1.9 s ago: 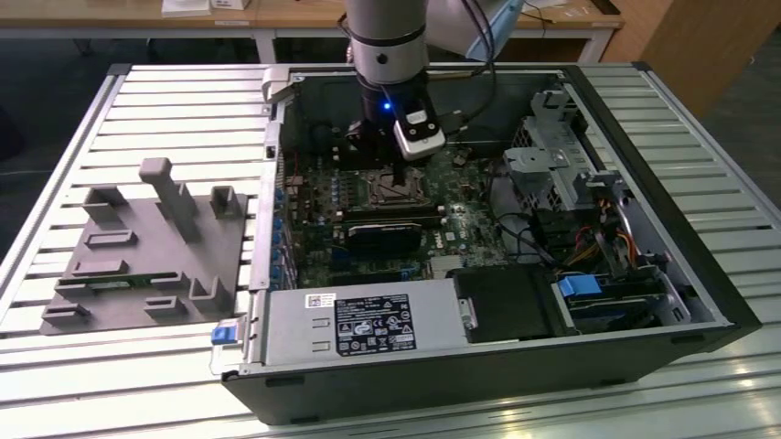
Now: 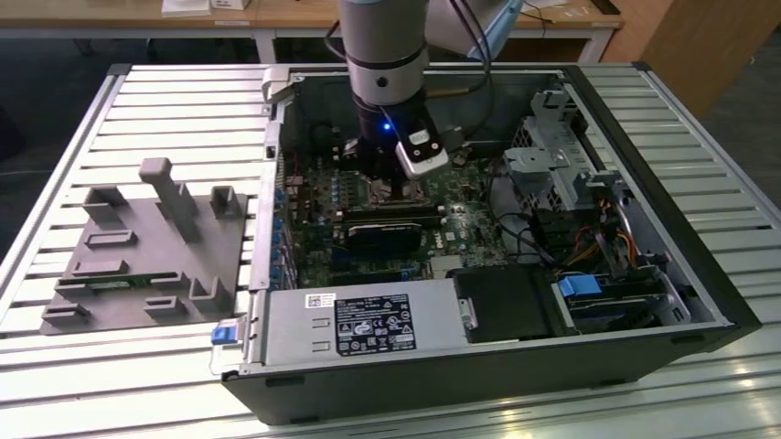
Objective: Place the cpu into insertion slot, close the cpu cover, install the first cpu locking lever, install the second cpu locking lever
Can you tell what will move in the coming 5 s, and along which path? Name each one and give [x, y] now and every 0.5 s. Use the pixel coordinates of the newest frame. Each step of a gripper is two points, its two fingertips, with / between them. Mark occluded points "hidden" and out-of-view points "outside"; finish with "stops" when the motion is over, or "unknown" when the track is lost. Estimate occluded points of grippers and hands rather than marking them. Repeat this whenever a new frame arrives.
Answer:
gripper: [399, 200]/[399, 200] [395, 203]/[394, 203] [392, 203]/[391, 203] [390, 201]/[390, 201] [390, 203]/[389, 203] [389, 206]/[389, 206] [386, 209]/[386, 209] [385, 210]/[384, 210] [383, 211]/[383, 211] stops

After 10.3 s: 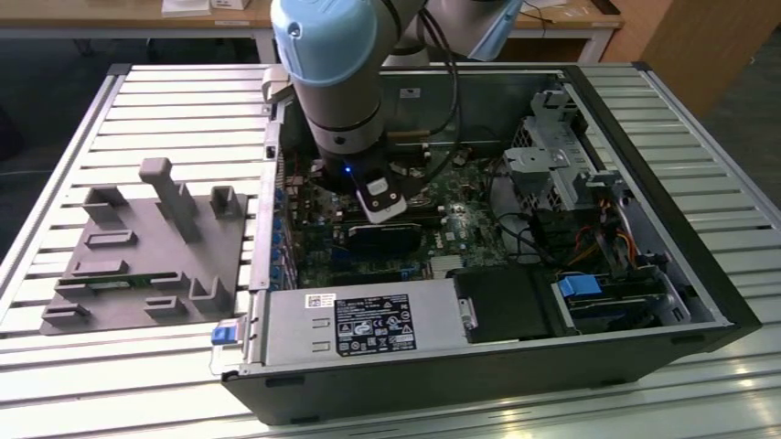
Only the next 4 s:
gripper: [369, 209]/[369, 209] [369, 205]/[369, 204] [371, 202]/[370, 202] [379, 201]/[378, 201] [388, 201]/[387, 201] [395, 201]/[395, 201] [396, 201]/[396, 201] [395, 197]/[395, 197] [398, 193]/[397, 193]

